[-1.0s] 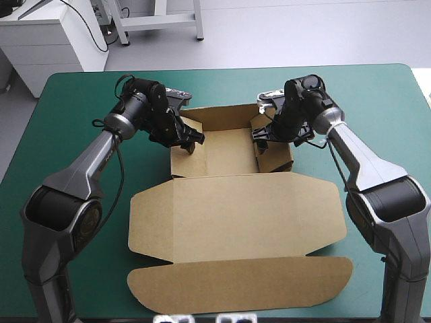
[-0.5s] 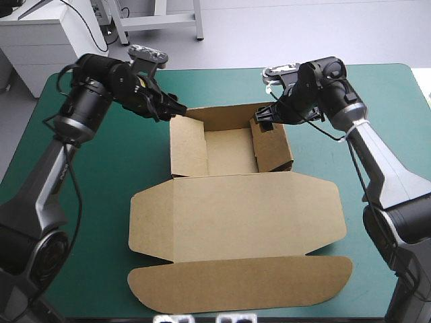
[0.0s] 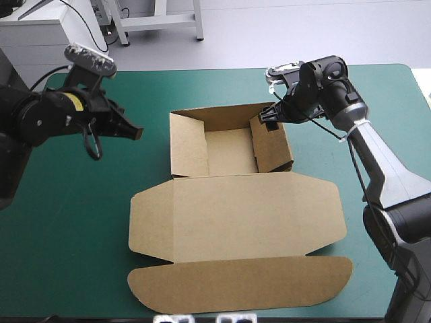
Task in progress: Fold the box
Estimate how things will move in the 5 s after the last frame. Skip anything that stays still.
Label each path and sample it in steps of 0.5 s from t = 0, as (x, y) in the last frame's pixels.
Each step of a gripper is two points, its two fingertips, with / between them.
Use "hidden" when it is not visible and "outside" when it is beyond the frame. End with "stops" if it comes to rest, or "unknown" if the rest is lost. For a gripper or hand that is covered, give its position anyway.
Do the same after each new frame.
brown cardboard box: (236, 211) (258, 193) (280, 175) (314, 159) (344, 159) (348, 161) stops
left gripper: (143, 131)/(139, 139) (133, 179)/(129, 188) (124, 228)/(119, 237) (116, 264)/(112, 274) (116, 263)/(111, 273) (115, 261)/(110, 271) (116, 258)/(111, 269) (117, 256)/(113, 267) (121, 259)/(117, 270) (126, 265)/(122, 275) (131, 270)/(127, 281)
right gripper: (269, 130)/(277, 129) (299, 125)/(306, 124) (328, 120)/(336, 119) (374, 118)/(381, 117) (411, 123)/(419, 122) (405, 92)/(413, 95) (367, 86)/(373, 92) (325, 85)/(328, 93) (315, 135)/(318, 145) (320, 209)/(324, 219) (324, 282)/(330, 294)

